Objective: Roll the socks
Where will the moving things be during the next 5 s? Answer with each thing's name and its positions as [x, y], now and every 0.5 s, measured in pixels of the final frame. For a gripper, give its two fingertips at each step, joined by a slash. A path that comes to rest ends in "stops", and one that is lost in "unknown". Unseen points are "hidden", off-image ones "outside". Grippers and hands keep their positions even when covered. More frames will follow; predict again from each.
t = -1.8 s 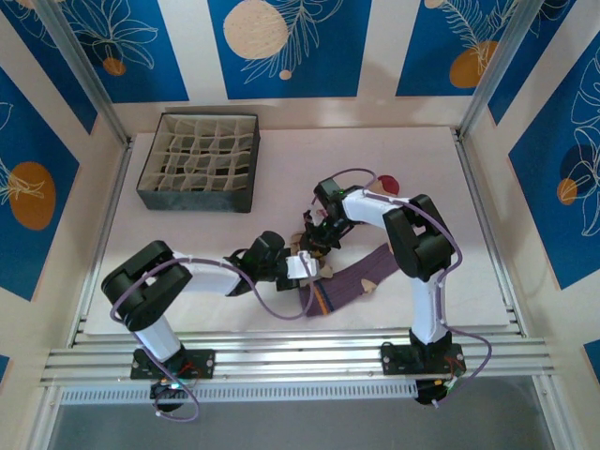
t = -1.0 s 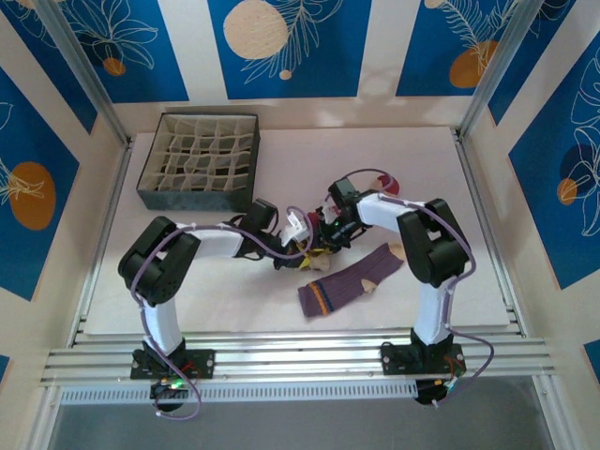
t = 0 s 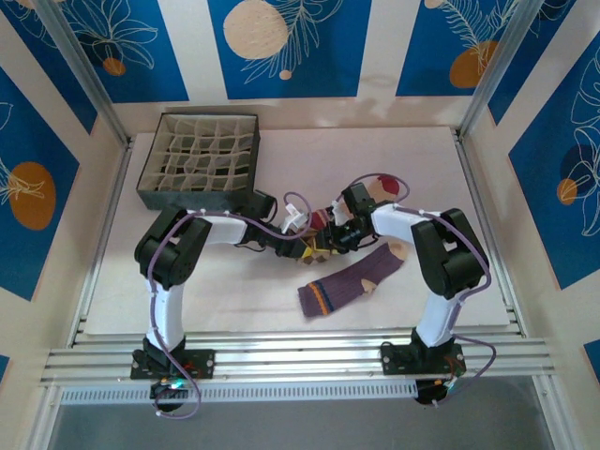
robot's left gripper: [308, 251]/[309, 253] [298, 246]/[303, 255] [306, 257]/[308, 269] [306, 254]/[308, 267] [311, 255]/[311, 259] [310, 251]/[311, 252] [309, 244]/[309, 245] [308, 246]/[309, 246] [304, 256]/[308, 264] [308, 264]/[311, 279] [308, 258]/[310, 265]
robot's right gripper: [315, 248]/[322, 250] [316, 249]/[317, 249] [315, 250]/[316, 250] [316, 251]/[317, 251] [315, 249]/[322, 250] [320, 236]/[333, 240] [318, 237]/[331, 242] [315, 242]/[319, 243] [314, 253]/[317, 254] stops

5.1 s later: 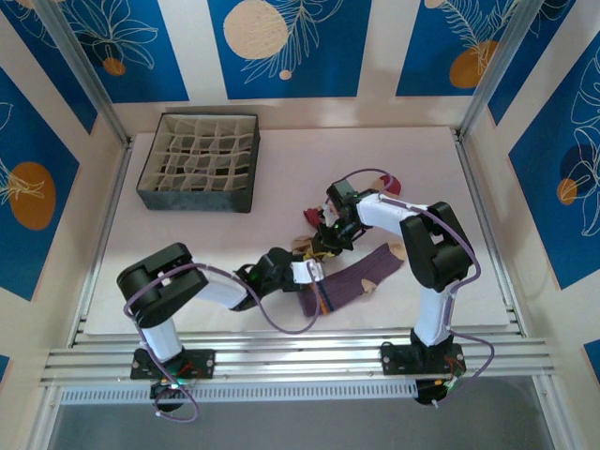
brown argyle sock: [310, 251] [314, 248] [314, 245] [314, 245] [310, 248] [308, 249] [307, 249] [303, 251] [300, 252] stops
robot's left gripper: [308, 259]/[309, 263] [311, 253]/[312, 255] [308, 247]/[309, 248] [307, 244]/[309, 245] [294, 247]/[299, 257] [292, 240]/[300, 261] [298, 250]/[303, 264] [298, 255]/[298, 256] [292, 256]/[293, 257] [288, 258]/[289, 258] [287, 261]/[287, 262]
robot's right gripper: [315, 255]/[318, 256] [315, 250]/[328, 254] [324, 235]/[337, 241] [313, 239]/[324, 243] [315, 245]/[318, 246] [313, 246]/[316, 247] [309, 249]/[313, 250] [311, 245]/[325, 245] [305, 266]/[314, 249] [301, 270]/[301, 249] [301, 264]/[301, 244]

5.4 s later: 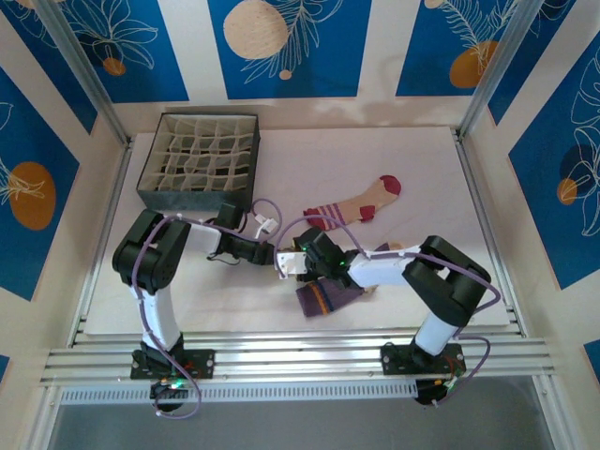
brown argyle sock: [295, 254] [289, 253] [284, 242] [282, 238] [280, 234] [262, 212] [245, 189] [227, 167] [224, 161] [220, 155] [217, 155]
robot's left gripper: [285, 261]/[286, 261] [283, 257]/[283, 257] [276, 233]/[280, 240] [270, 220]/[275, 237] [278, 225]/[277, 237] [275, 228]/[275, 229] [252, 200]/[252, 201] [221, 169]/[222, 169] [219, 161]/[219, 161] [220, 151]/[220, 151] [213, 153]/[213, 154]
robot's right gripper: [298, 265]/[296, 244] [293, 252]/[293, 251] [290, 243]/[291, 239] [287, 239]/[288, 236] [283, 240]/[284, 238] [282, 236]/[282, 235] [287, 202]/[295, 194] [253, 185]/[268, 183] [249, 184]/[265, 185] [249, 186]/[265, 187] [243, 186]/[259, 186]

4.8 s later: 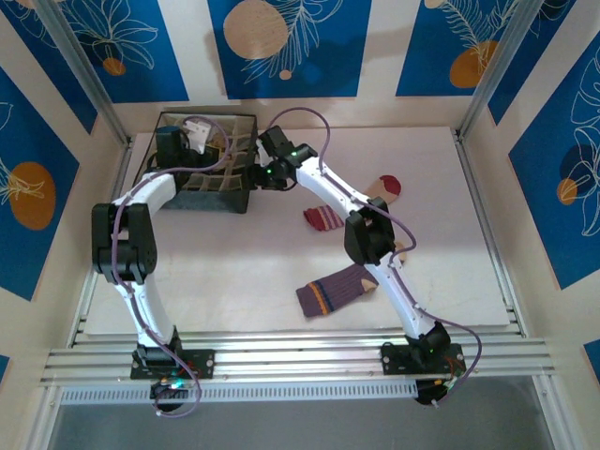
brown argyle sock: [218, 152] [214, 159] [212, 164] stops
tan and red sock: [355, 206] [355, 206] [355, 206] [355, 206] [355, 206] [355, 206] [355, 206] [354, 207] [345, 217] [335, 230] [330, 236]
robot's left gripper: [217, 150]/[217, 150] [206, 158]/[206, 158] [208, 167]/[208, 167] [203, 165]/[216, 172] [189, 141]/[215, 153] [161, 150]/[185, 147] [219, 172]/[238, 178] [241, 219]/[256, 225] [241, 219]/[257, 226] [260, 230]/[273, 247] [284, 249]/[289, 271]
robot's right gripper: [245, 186]/[261, 186] [241, 186]/[257, 185] [237, 183]/[253, 183] [237, 183]/[253, 183] [258, 178]/[274, 179] [330, 207]/[348, 211] [351, 233]/[367, 236] [299, 222]/[316, 216] [310, 238]/[310, 238] [306, 261]/[306, 261] [301, 269]/[301, 268]

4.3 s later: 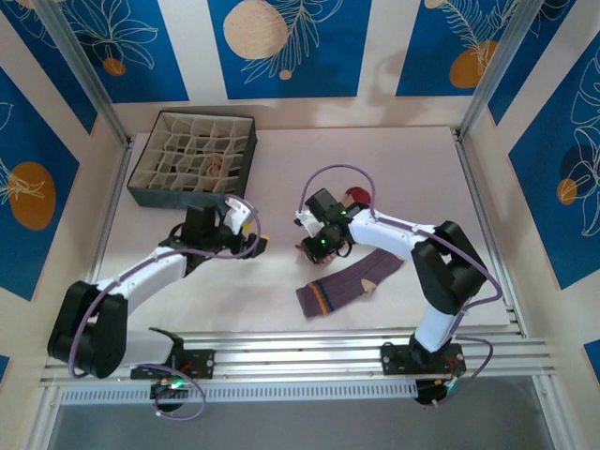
tan and red sock: [337, 227] [332, 234] [328, 240] [324, 246] [318, 241] [307, 233] stops
robot's left gripper: [253, 225]/[267, 239] [279, 242]/[288, 267] [290, 256]/[292, 269] [295, 266]/[295, 266] [297, 271]/[297, 271] [300, 274]/[300, 274] [302, 271]/[302, 271] [301, 270]/[301, 270] [297, 265]/[297, 265] [298, 264]/[298, 264] [290, 252]/[292, 256]
robot's right gripper: [309, 254]/[310, 254] [301, 266]/[302, 265] [301, 271]/[301, 271] [301, 271]/[309, 264] [326, 254]/[336, 253] [301, 231]/[310, 231] [315, 238]/[326, 237] [315, 258]/[325, 257] [310, 259]/[320, 259] [315, 260]/[317, 260] [317, 259]/[318, 259]

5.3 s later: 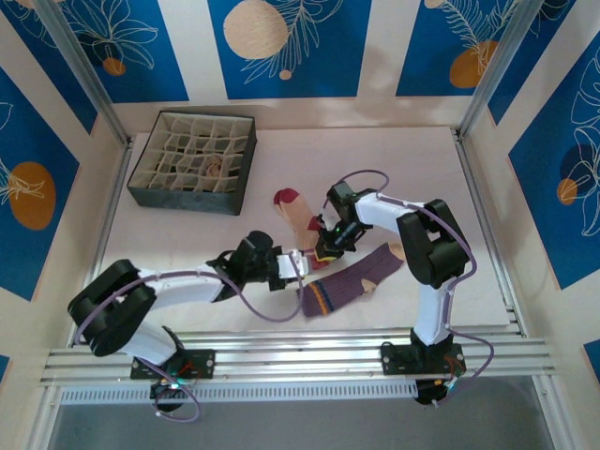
robot's left gripper: [304, 263]/[305, 270] [311, 262]/[311, 275] [315, 268]/[315, 268] [314, 269]/[314, 269] [307, 262]/[307, 262] [306, 262]/[306, 262] [299, 258]/[302, 262] [302, 259]/[304, 270] [308, 261]/[308, 271] [314, 262]/[314, 262] [317, 267]/[317, 267]
robot's right gripper: [320, 260]/[321, 260] [322, 261]/[322, 261] [323, 258]/[331, 260] [318, 250]/[323, 252] [316, 258]/[322, 260] [313, 263]/[318, 263] [318, 261]/[318, 261] [319, 261]/[319, 261] [319, 262]/[320, 262] [319, 260]/[326, 262] [325, 245]/[334, 248]

